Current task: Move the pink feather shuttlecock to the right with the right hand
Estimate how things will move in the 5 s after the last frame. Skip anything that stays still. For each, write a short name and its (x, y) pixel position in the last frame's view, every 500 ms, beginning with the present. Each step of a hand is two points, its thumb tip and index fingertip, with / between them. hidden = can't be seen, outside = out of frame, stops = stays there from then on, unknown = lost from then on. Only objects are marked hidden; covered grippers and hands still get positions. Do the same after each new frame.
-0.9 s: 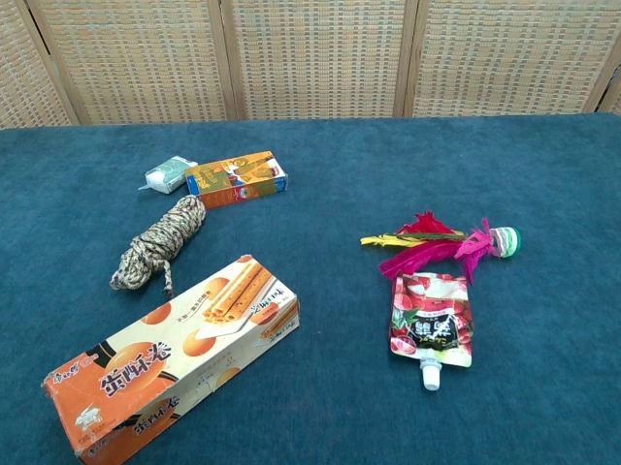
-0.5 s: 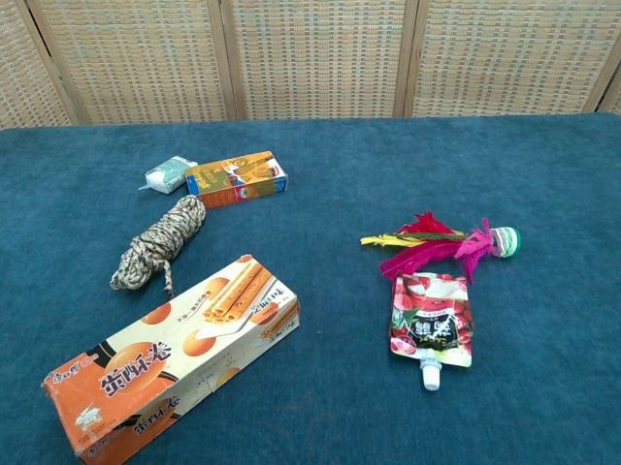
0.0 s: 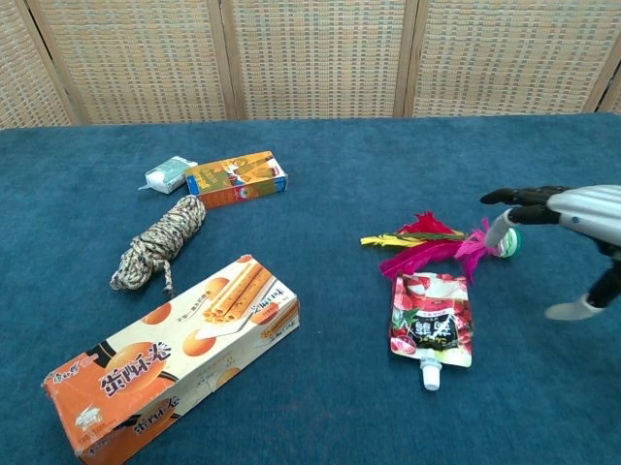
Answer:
pink feather shuttlecock: (448, 244) (427, 234) (421, 217) (419, 216) (415, 213) (412, 202) (412, 175) (447, 162) (490, 163) (515, 172) (519, 172)
right robot hand: (548, 313)/(488, 243) (454, 277)/(414, 229) (437, 248)/(406, 204) (430, 248)/(404, 208) (419, 213)/(414, 206) (416, 201)/(415, 194) (420, 177)/(422, 170) (455, 169)/(459, 163) (496, 173)/(497, 165) (538, 176)/(531, 120) outside

